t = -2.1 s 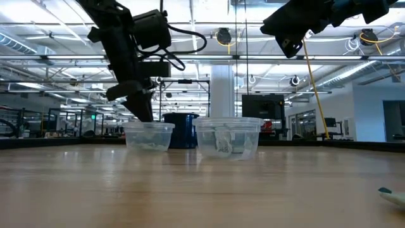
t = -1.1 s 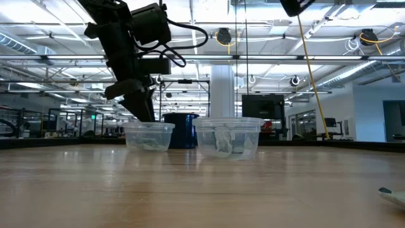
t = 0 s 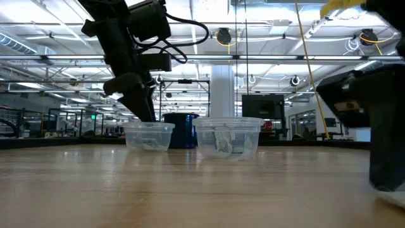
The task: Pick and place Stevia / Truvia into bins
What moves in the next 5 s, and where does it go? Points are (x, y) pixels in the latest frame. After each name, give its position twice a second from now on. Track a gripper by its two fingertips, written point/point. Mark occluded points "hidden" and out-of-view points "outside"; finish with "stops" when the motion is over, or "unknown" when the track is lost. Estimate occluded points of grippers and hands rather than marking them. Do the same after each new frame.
green printed sweetener packet: (400, 199) (387, 198) (361, 186) (361, 187) (353, 182) (273, 97) (228, 91) (229, 140) (228, 151) stops
robot's left gripper: (154, 121)/(151, 125) (156, 121)/(153, 124) (161, 118)/(159, 121) (161, 118)/(159, 121) (161, 118)/(159, 121) (161, 118)/(159, 121) (161, 118)/(159, 121) (161, 118)/(160, 120) (163, 117)/(161, 120) (168, 114)/(167, 116) (172, 112)/(172, 113)
robot's right gripper: outside/(377, 162) (404, 198)/(367, 185) (286, 52)/(286, 52) (357, 165)/(322, 157) (340, 181)/(316, 171) (277, 104)/(276, 104) (225, 86)/(225, 86) (226, 98)/(223, 96) outside/(279, 4) outside outside

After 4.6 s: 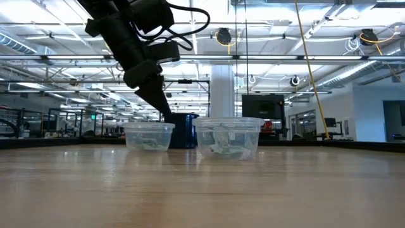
pale green sweetener packet: hidden hidden hidden hidden hidden (204, 66) (197, 69) (177, 88) (156, 121) (157, 130) (153, 135)
robot's left gripper: (170, 113)/(170, 115) (172, 112)/(172, 113) (174, 110)/(174, 112) (204, 62)/(200, 61) (202, 60)/(195, 66) (209, 49)/(203, 57) (205, 55)/(205, 55) (179, 86)/(178, 87) (153, 121)/(153, 122) (160, 120)/(160, 121) (162, 109)/(162, 109)
robot's right gripper: outside outside outside (341, 83)/(341, 83) (233, 75)/(233, 75) (212, 59)/(212, 59) (212, 60)/(213, 61) (212, 60)/(214, 63) (221, 74)/(223, 77) (218, 68)/(220, 72) (218, 68)/(220, 72)

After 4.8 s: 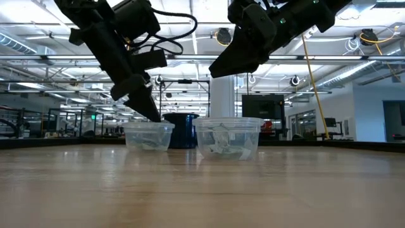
pale green sweetener packet: (156, 131) (147, 140) stops
robot's left gripper: (160, 119)/(160, 121) (158, 81)/(158, 81) (108, 33)/(106, 29) (103, 32)/(100, 27) (97, 30)/(92, 24) (94, 30)/(89, 24) (91, 35)/(84, 29) (89, 53)/(82, 48) (89, 57)/(81, 51) stops
robot's right gripper: (218, 68)/(220, 72) (222, 59)/(224, 64) (295, 11)/(290, 21) (332, 10)/(319, 23) (339, 8)/(326, 19) (331, 31)/(320, 41) (329, 34)/(318, 42) stops

